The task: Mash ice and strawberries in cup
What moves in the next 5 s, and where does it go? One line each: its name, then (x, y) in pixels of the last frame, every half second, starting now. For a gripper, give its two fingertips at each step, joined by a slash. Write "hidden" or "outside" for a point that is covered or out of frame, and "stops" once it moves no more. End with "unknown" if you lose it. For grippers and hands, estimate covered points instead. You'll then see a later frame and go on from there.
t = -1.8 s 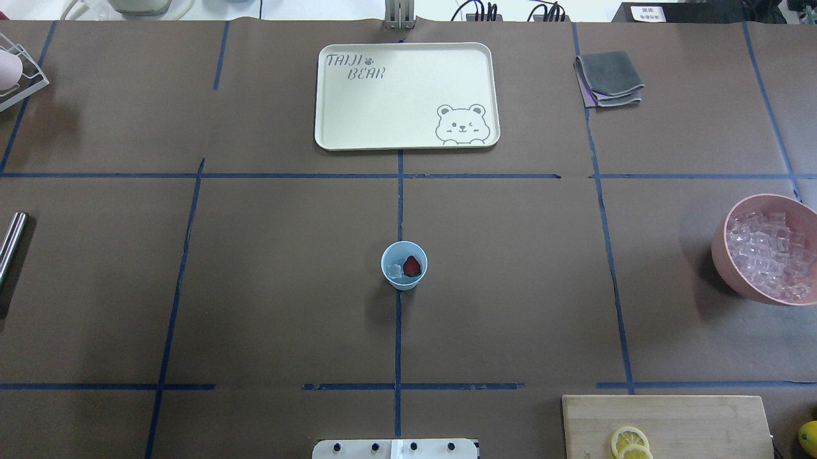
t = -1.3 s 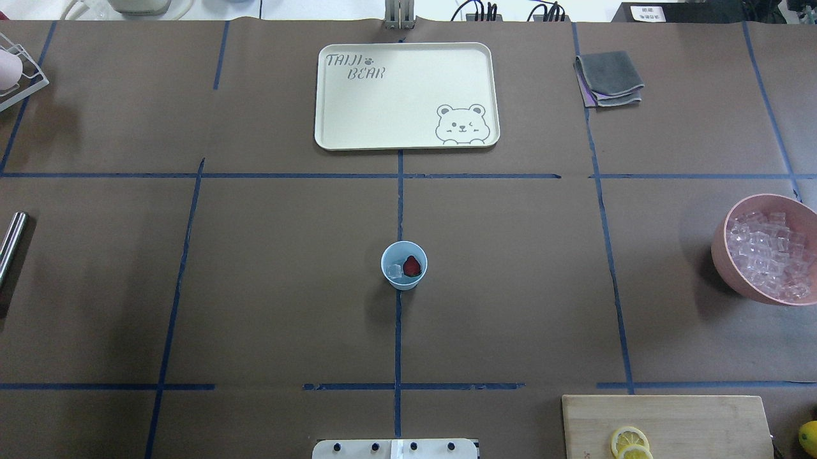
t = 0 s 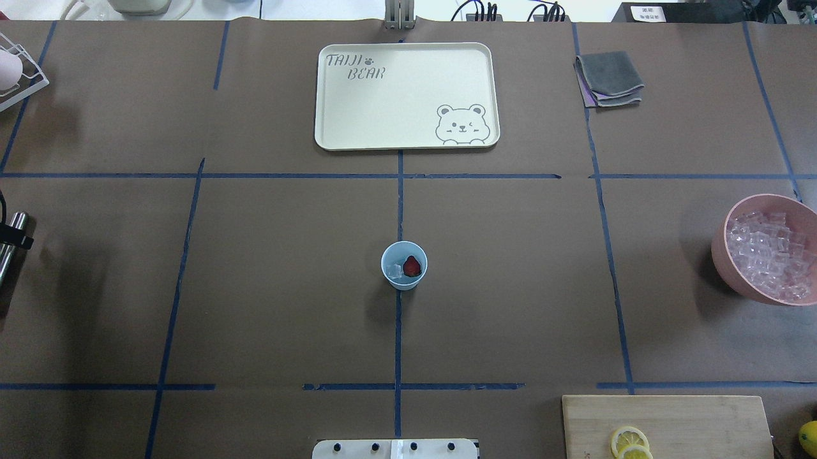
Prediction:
metal muddler with black tip: (5, 256) (9, 252) (32, 230) (111, 170) (217, 141) (298, 153) (349, 179) (400, 204) (410, 231) (414, 244) (417, 256)
robot's left gripper: outside/(30, 245) (9, 240)/(27, 243) (34, 217)/(46, 220) (123, 133)/(133, 140) (239, 103)/(246, 113) (341, 125)/(346, 140) (398, 158)/(403, 177) (414, 183)/(419, 204) (423, 212)/(429, 231) (421, 228)/(427, 246) (433, 241)/(439, 259)

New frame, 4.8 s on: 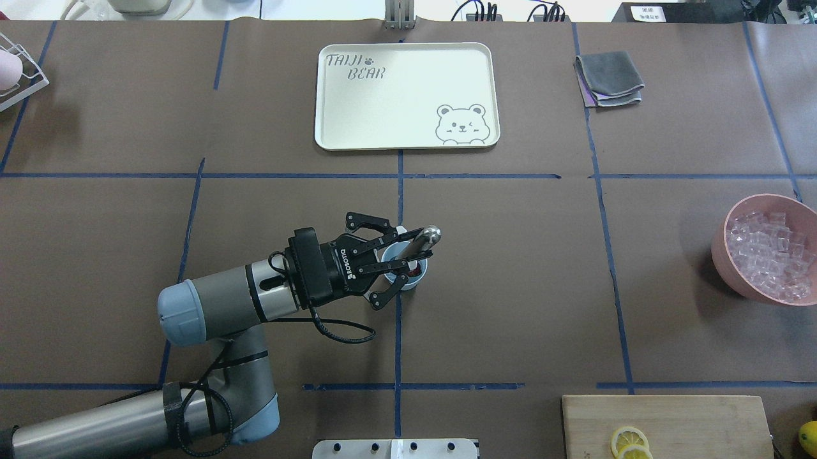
metal muddler with black tip: (416, 251) (418, 260) (420, 262) (429, 239) (404, 238) (376, 238) (299, 223) (140, 183) (45, 158) hidden hidden
robot's left gripper: (428, 234)/(434, 252) (433, 248)/(439, 265) (435, 249)/(441, 267) (445, 221)/(452, 239) (451, 208)/(460, 225) (409, 220)/(419, 236) (309, 213)/(318, 229) (156, 157)/(167, 170) (6, 145)/(21, 151) outside outside

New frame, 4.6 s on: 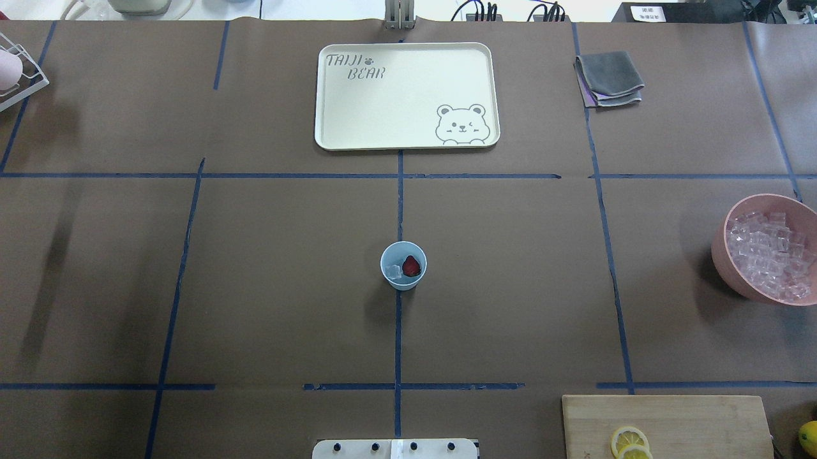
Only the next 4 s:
metal muddler with black tip: hidden hidden (3, 247) (5, 266) stops
robot's left gripper: outside outside (1, 248)/(15, 249) outside/(28, 252) outside/(8, 239) outside outside outside outside

